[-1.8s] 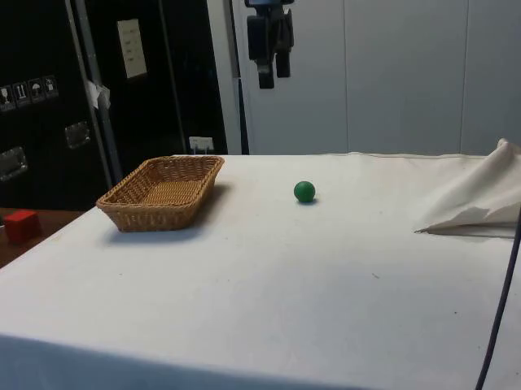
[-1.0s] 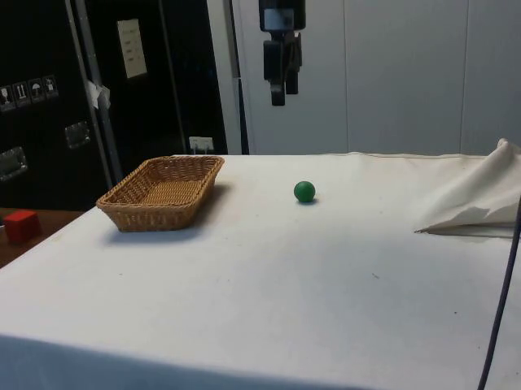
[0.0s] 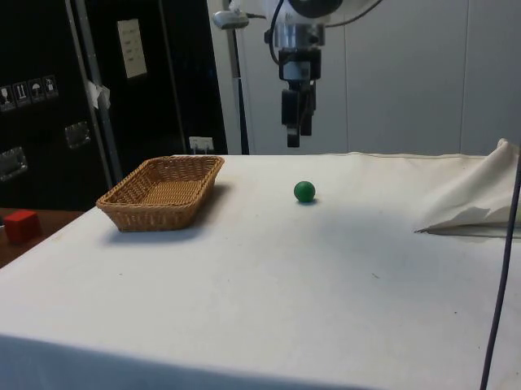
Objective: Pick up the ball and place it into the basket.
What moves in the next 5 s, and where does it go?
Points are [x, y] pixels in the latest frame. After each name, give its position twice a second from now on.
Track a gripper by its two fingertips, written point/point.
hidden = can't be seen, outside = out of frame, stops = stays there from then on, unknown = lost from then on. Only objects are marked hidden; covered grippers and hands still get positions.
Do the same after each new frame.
green ball: [304, 192] [304, 192] [304, 192] [304, 192] [304, 192] [304, 193] [297, 184] [282, 165] [262, 144] [244, 138] [225, 133]
black two-finger gripper: [293, 145]/[306, 134] [294, 160]/[306, 148] [296, 175]/[307, 161] [298, 190]/[308, 174] [299, 199]/[309, 184] [301, 202]/[308, 189] [294, 193]/[301, 181] [280, 173]/[287, 163] [260, 152]/[266, 143] [241, 146]/[248, 137] [222, 140]/[230, 131]

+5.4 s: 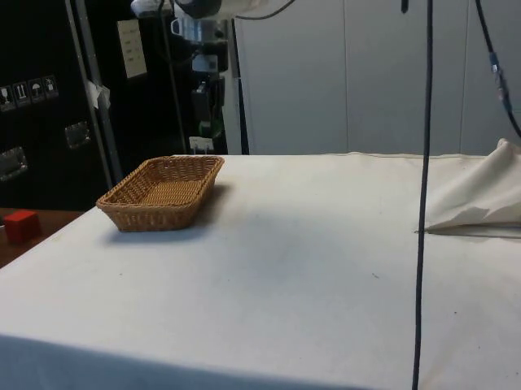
green ball: [210, 128] [187, 141] [173, 155] [171, 171] [175, 190] [180, 202] stops
black two-finger gripper: [207, 136]/[216, 127] [183, 149]/[192, 139] [169, 164]/[177, 154] [167, 180]/[175, 169] [165, 179]/[177, 165] [165, 173]/[181, 158] [174, 162]/[189, 150] [186, 152]/[202, 139] [199, 142]/[214, 130] [214, 127]/[227, 116] [220, 114]/[235, 103]

